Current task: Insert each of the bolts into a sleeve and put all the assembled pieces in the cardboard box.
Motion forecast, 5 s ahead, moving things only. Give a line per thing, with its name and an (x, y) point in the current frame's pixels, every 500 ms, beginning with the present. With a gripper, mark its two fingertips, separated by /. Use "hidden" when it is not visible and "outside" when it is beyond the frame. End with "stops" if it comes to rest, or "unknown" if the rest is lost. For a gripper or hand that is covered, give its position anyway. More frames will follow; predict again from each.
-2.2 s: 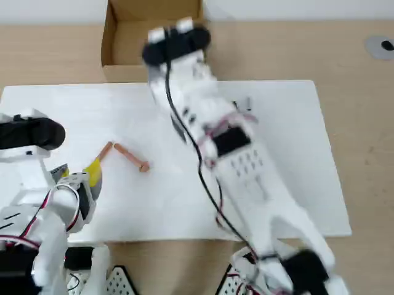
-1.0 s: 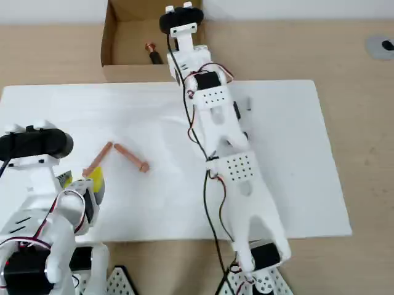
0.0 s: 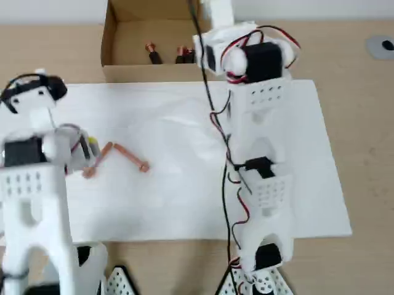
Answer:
copper-coloured bolt: (98, 160) (98, 160) (98, 160) (98, 160) (98, 160) (93, 153) (87, 144) (69, 133) (76, 148) (91, 153) (92, 148)
left gripper: (68, 143)/(94, 140) (73, 165)/(101, 161) (69, 176)/(95, 178) (73, 171)/(91, 178) (78, 176)/(97, 185) (75, 167)/(90, 176) (70, 154)/(79, 163) (50, 142)/(57, 151) (52, 151)/(57, 161) (64, 158)/(70, 171) (57, 149)/(75, 161)
right gripper: (208, 37)/(237, 31) (249, 83)/(281, 77) (266, 131)/(306, 120) (260, 167)/(308, 144) (258, 179)/(308, 152) (257, 180)/(308, 153) (257, 180)/(308, 153) (257, 180)/(308, 153) (257, 180)/(306, 154) (255, 178)/(303, 153) (254, 174)/(299, 152)

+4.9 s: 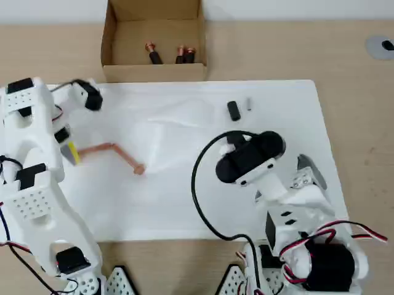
copper-coloured bolt: (92, 149) (89, 142) (90, 144) (90, 145) (90, 145) (82, 139) (67, 125) (47, 103) (49, 135) (47, 136) (45, 138)
left gripper: (65, 149)/(76, 164) (23, 147)/(71, 147) (75, 153)/(87, 135) (77, 154)/(87, 137) (80, 156)/(86, 140) (71, 142)/(77, 132) (57, 119)/(63, 116) (40, 92)/(47, 90) (42, 109)/(52, 106) (41, 126)/(51, 122) (41, 139)/(50, 136)
right gripper: (254, 176)/(300, 154) (253, 165)/(298, 144) (247, 159)/(284, 133) (247, 158)/(284, 133) (246, 157)/(283, 132) (246, 156)/(282, 131) (245, 155)/(281, 130) (237, 129)/(268, 112) (237, 111)/(262, 100) (228, 114)/(252, 103) (220, 118)/(244, 107)

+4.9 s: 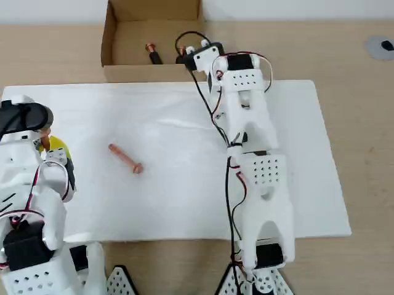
copper-coloured bolt: (45, 138) (45, 138) (45, 138) (39, 136) (31, 133) (31, 142) (38, 145) (47, 137) (59, 131) (84, 128) (108, 125)
black sleeve: hidden (233, 112) (233, 112) hidden hidden hidden hidden hidden hidden hidden (142, 163)
left gripper: (41, 139)/(50, 136) (41, 139)/(50, 136) (41, 139)/(50, 136) (35, 136)/(45, 133) (28, 132)/(38, 129) (24, 140)/(35, 134) (28, 143)/(39, 134) (37, 137)/(49, 127) (48, 131)/(61, 121) (73, 127)/(87, 118) (97, 123)/(113, 115)
right gripper: (220, 117)/(245, 105) (226, 116)/(251, 105) (228, 116)/(250, 106) (229, 98)/(246, 90) (230, 75)/(243, 69) (216, 36)/(228, 30) (198, 50)/(210, 43) (184, 108)/(195, 101) (169, 156)/(180, 147) (153, 162)/(165, 151) (137, 168)/(151, 154)

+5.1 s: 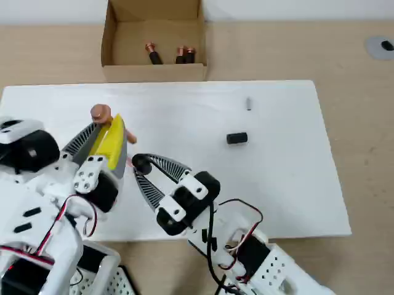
copper-coloured bolt: (113, 125) (114, 138) (124, 144) (129, 143) (130, 138) (131, 140) (135, 147) (145, 154) (159, 149) (179, 127) hidden
black sleeve: (142, 163) (143, 163) (144, 164) (144, 164) (144, 164) (144, 164) (146, 164) (150, 163) (160, 154) (179, 132) hidden
left gripper: (102, 122)/(118, 114) (103, 134)/(119, 127) (112, 139)/(129, 134) (118, 136)/(133, 132) (119, 129)/(133, 126) (120, 131)/(135, 128) (124, 141)/(140, 138) (129, 147)/(148, 149) (123, 150)/(144, 155) (102, 148)/(112, 148) (74, 159)/(81, 159)
right gripper: (134, 170)/(148, 155) (135, 170)/(148, 154) (136, 170)/(149, 154) (137, 171)/(149, 154) (137, 171)/(148, 154) (138, 171)/(148, 154) (140, 171)/(149, 153) (146, 168)/(155, 150) (155, 157)/(168, 141) (171, 128)/(188, 120) (163, 80)/(178, 73)

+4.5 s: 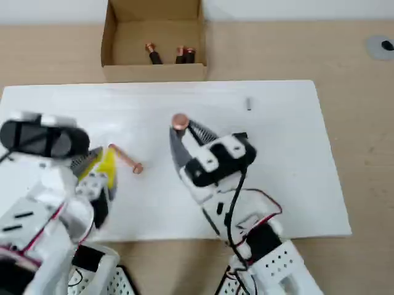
copper-coloured bolt: (179, 127) hidden hidden hidden hidden (171, 40) (173, 38) stops
black sleeve: (179, 132) hidden hidden hidden hidden (171, 39) (173, 39) stops
left gripper: (102, 148)/(112, 148) (74, 159)/(81, 159) (53, 168)/(58, 167) (57, 167)/(64, 165) (62, 165)/(71, 163) (68, 160)/(79, 157) (79, 148)/(92, 144) (90, 170)/(104, 169) (106, 159)/(117, 156) (120, 159)/(128, 156) (124, 164)/(131, 161)
right gripper: (171, 128)/(188, 120) (163, 80)/(178, 73) (157, 42)/(171, 36) (162, 45)/(180, 37) (167, 48)/(189, 39) (176, 50)/(202, 40) (210, 45)/(235, 38) (251, 47)/(279, 44) (248, 90)/(279, 85) (245, 128)/(277, 122) (246, 140)/(278, 133)

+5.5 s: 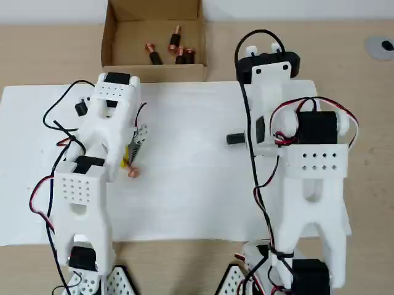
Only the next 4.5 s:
copper-coloured bolt: (125, 160) (120, 146) (122, 122) (125, 136) (128, 151) (130, 165) (130, 165) (131, 165) (129, 163) (124, 158)
left gripper: (124, 166)/(130, 163) (119, 143)/(125, 141) (110, 126)/(113, 138) (111, 133)/(121, 142) (112, 140)/(130, 146) (114, 146)/(139, 149) (106, 161)/(124, 145) (111, 171)/(121, 154) (113, 171)/(121, 155) (110, 163)/(117, 152)

